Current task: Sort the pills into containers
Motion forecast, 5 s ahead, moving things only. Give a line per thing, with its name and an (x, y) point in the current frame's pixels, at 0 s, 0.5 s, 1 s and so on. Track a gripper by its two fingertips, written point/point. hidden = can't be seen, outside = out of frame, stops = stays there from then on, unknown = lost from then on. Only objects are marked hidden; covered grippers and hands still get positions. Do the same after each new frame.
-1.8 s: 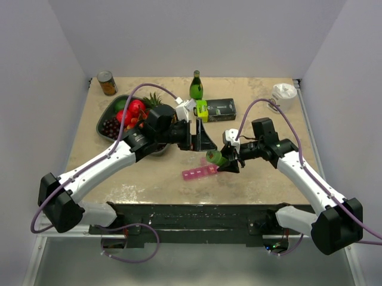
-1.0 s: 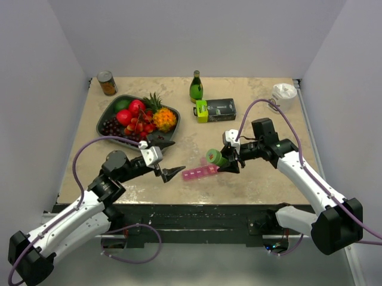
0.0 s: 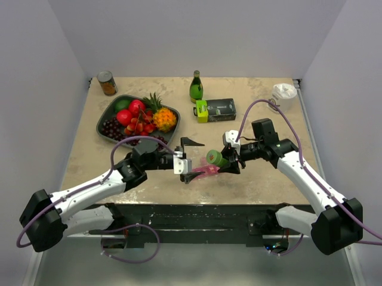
green bottle cap: (213, 157) (213, 157) (213, 157) (213, 157) (211, 155) (207, 152) (200, 147) (172, 170) hidden (155, 178) (155, 177)
robot's left gripper: (204, 145)/(205, 171) (214, 143)/(212, 166) (216, 151)/(214, 165) (211, 153)/(217, 160) (206, 155)/(215, 155) (208, 157)/(215, 150) (199, 149)/(204, 142) (168, 167)/(177, 167) (150, 175)/(160, 175) (146, 175)/(160, 175) (145, 172)/(161, 171)

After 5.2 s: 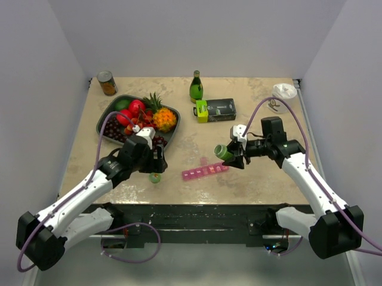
green pill bottle: (226, 154) (231, 134) (253, 88) (253, 85) (246, 94) (249, 117) (238, 157) (238, 167) stops
robot's left gripper: (149, 164)/(166, 165) (157, 145)/(173, 152) (153, 140)/(170, 149) (150, 138)/(167, 147) (151, 139)/(168, 148) (156, 141)/(172, 151) (183, 149)/(193, 160) (205, 151)/(217, 163) (220, 155)/(233, 164) (230, 157)/(243, 164) (232, 163)/(240, 167)
robot's right gripper: (223, 163)/(223, 151) (227, 143)/(230, 130) (244, 98)/(253, 85) (231, 94)/(238, 83) (234, 102)/(240, 91) (231, 130)/(235, 117) (232, 172)/(232, 160) stops

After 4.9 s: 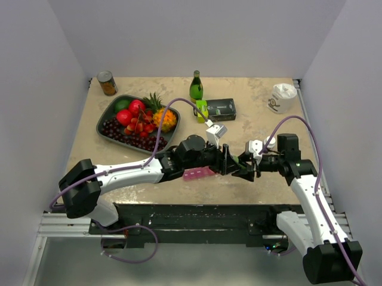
green pill bottle: (239, 166) (239, 165) (238, 165) (238, 165) (237, 165) (235, 166) (232, 166) (227, 166) (220, 171) stops
robot's left gripper: (232, 162)/(240, 167) (230, 163)/(239, 168) (230, 165)/(239, 170) (231, 163)/(238, 166) (228, 164)/(234, 167) (225, 164)/(232, 166) (189, 143)/(205, 152) (162, 146)/(179, 159) (156, 144)/(173, 157) stops
robot's right gripper: (232, 173)/(233, 160) (231, 173)/(232, 161) (232, 172)/(233, 160) (232, 172)/(233, 160) (231, 173)/(232, 161) (230, 173)/(231, 161) (230, 174)/(230, 162) (227, 175)/(226, 164) (219, 179)/(219, 169) stops

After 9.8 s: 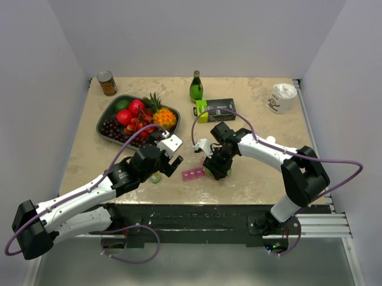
green pill bottle: (218, 170) (218, 170) (218, 170) (217, 170) (217, 170) (218, 170) (218, 170) (218, 170) (218, 170) (217, 170) (214, 158)
robot's left gripper: (160, 146)/(176, 160) (160, 146)/(176, 160) (160, 146)/(176, 160) (160, 146)/(176, 160) (160, 146)/(176, 160) (160, 146)/(176, 160) (160, 146)/(176, 160) (160, 146)/(176, 160) (160, 146)/(176, 160) (155, 143)/(173, 157) (152, 148)/(172, 158)
robot's right gripper: (217, 178)/(220, 169) (217, 177)/(220, 167) (217, 177)/(221, 168) (217, 177)/(220, 167) (217, 176)/(220, 167) (217, 177)/(221, 168) (217, 178)/(221, 168) (217, 177)/(220, 168) (217, 177)/(221, 168) (216, 176)/(219, 166) (215, 169)/(218, 158)

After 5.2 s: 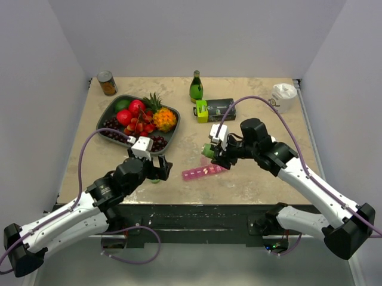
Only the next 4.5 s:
green pill bottle: (213, 153) (218, 123) (223, 93) (218, 94) (219, 95) (222, 94) (224, 97) (220, 117) (218, 136) (220, 149)
green bottle cap: (155, 177) hidden hidden hidden hidden hidden hidden hidden (175, 161) (178, 160)
robot's left gripper: (151, 158)/(171, 163) (147, 174)/(167, 172) (144, 181)/(164, 178) (142, 179)/(161, 177) (147, 176)/(161, 175) (150, 176)/(161, 176) (157, 168)/(167, 168) (166, 162)/(175, 163) (172, 158)/(180, 161) (175, 158)/(182, 161)
robot's right gripper: (212, 160)/(216, 148) (203, 116)/(210, 105) (212, 95)/(221, 82) (208, 99)/(215, 86) (211, 103)/(218, 89) (213, 100)/(222, 86) (215, 102)/(223, 89) (210, 128)/(215, 115) (212, 142)/(215, 128) (213, 156)/(215, 142)

